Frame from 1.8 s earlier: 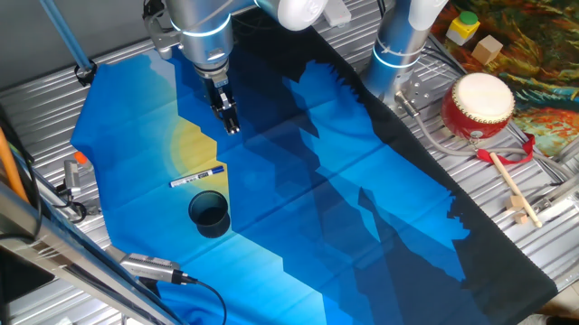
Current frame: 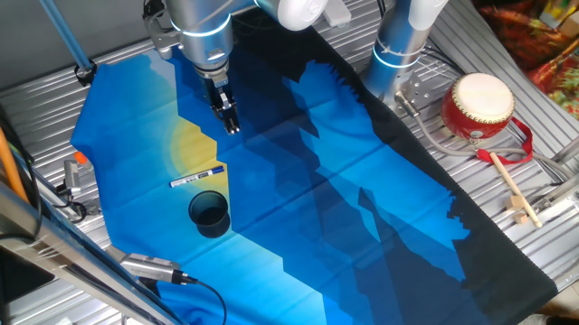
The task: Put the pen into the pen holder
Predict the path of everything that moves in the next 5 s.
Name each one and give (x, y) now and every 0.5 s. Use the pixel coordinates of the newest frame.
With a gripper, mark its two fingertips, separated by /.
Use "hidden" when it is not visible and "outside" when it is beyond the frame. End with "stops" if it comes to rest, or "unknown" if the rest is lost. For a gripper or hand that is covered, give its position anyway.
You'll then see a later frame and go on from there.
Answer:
colorful patterned cloth: (537, 45) (539, 45) (540, 45) (541, 45) (558, 23) (570, 7) hidden hidden hidden hidden hidden
gripper: (231, 134)/(215, 106) (231, 134)/(216, 106) (227, 130)/(220, 115) (223, 123)/(223, 122) (223, 122)/(223, 122) (202, 131)/(202, 131) (184, 145)/(184, 145) (188, 162)/(188, 162) (189, 170)/(189, 170) (183, 176)/(183, 176) (186, 175)/(186, 175)

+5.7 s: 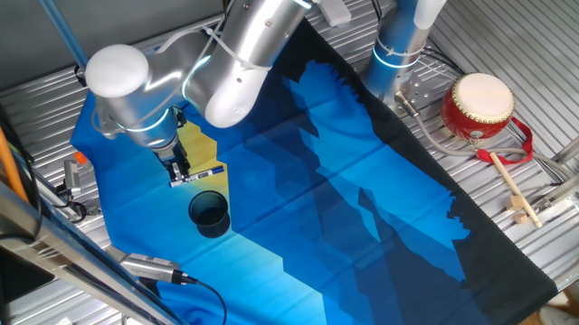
white marker pen with blue cap: (197, 176) (197, 176) (197, 176) (197, 176) (192, 169) (187, 169) (191, 162) (197, 152) (204, 148) (214, 144) (223, 140)
gripper: (185, 175)/(185, 175) (185, 175)/(185, 175) (185, 175)/(185, 175) (186, 178)/(183, 172) (182, 183)/(179, 177) (181, 183)/(180, 180) (174, 173)/(173, 170) (185, 164)/(183, 161) (196, 154)/(194, 151) (202, 152)/(200, 148) (210, 150)/(209, 146)

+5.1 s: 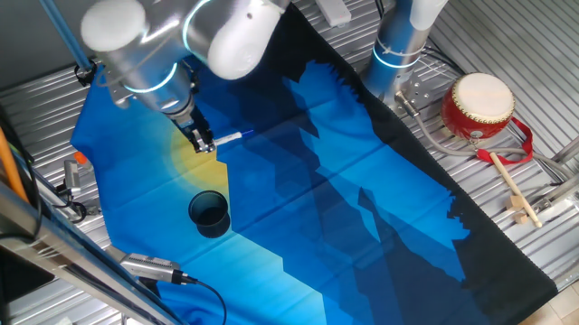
white marker pen with blue cap: (225, 139) (226, 155) (230, 173) (229, 173) (223, 166) (216, 159) (214, 155) (212, 146) (215, 138) (220, 135) (220, 134)
gripper: (211, 150)/(209, 146) (213, 160)/(212, 157) (216, 181)/(215, 177) (215, 182)/(214, 178) (210, 175)/(209, 171) (202, 170)/(201, 166) (201, 165)/(199, 161) (199, 159)/(197, 156) (206, 146)/(203, 142) stops

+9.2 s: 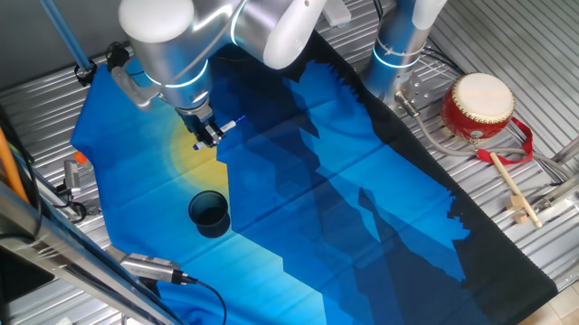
white marker pen with blue cap: (220, 132) (220, 133) (220, 132) (220, 132) (220, 133) (221, 134) (225, 134) (238, 134) (250, 134) stops
gripper: (209, 144)/(205, 141) (208, 145)/(205, 141) (208, 145)/(205, 141) (209, 144)/(205, 141) (209, 144)/(206, 141) (209, 144)/(206, 141) (211, 146)/(208, 142) (230, 144)/(227, 141) (236, 144)/(233, 141) stops

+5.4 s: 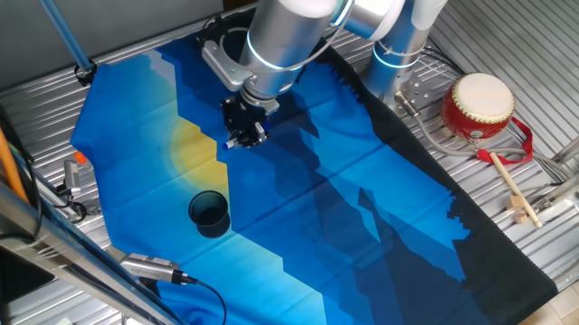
white marker pen with blue cap: (248, 135) (247, 135) (247, 135) (246, 135) (244, 135) (242, 136) (250, 134) (273, 129) (271, 132) (268, 135) (266, 137)
gripper: (237, 146)/(233, 142) (237, 145)/(234, 142) (237, 146)/(233, 142) (236, 146)/(233, 142) (234, 145)/(231, 142) (233, 146)/(230, 143) (240, 144)/(236, 141) (254, 141)/(252, 137) (272, 138)/(270, 135) (257, 146)/(254, 142) (251, 148)/(248, 144)

